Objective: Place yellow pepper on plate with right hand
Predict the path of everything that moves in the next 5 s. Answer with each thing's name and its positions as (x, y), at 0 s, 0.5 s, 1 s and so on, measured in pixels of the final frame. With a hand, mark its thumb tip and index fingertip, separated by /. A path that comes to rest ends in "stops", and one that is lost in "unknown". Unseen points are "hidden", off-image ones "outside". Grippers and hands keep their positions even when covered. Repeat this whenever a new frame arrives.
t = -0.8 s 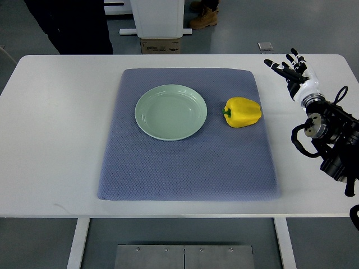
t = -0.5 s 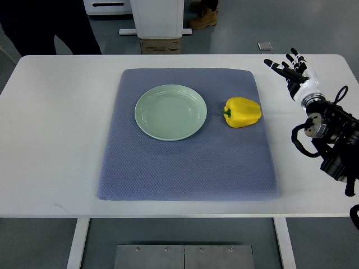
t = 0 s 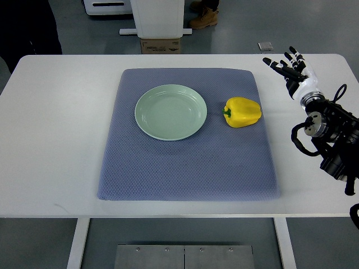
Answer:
yellow bell pepper: (242, 112) (242, 112) (242, 112) (242, 112) (242, 112) (242, 112) (239, 110) (230, 104) (221, 98) (199, 98) (192, 101)
right robot hand: (264, 59)/(291, 48) (259, 62)/(284, 51) (266, 49)/(285, 29) (261, 77)/(266, 40) (253, 115)/(244, 69) (245, 128)/(232, 84) (236, 129)/(221, 88) (225, 120)/(212, 85) (214, 112)/(203, 82) (193, 111)/(183, 80) (186, 109)/(179, 71)

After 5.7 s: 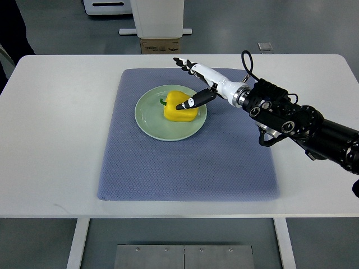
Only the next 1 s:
right robot hand: (177, 108)/(174, 59) (195, 88)/(209, 53) (206, 76)/(229, 50)

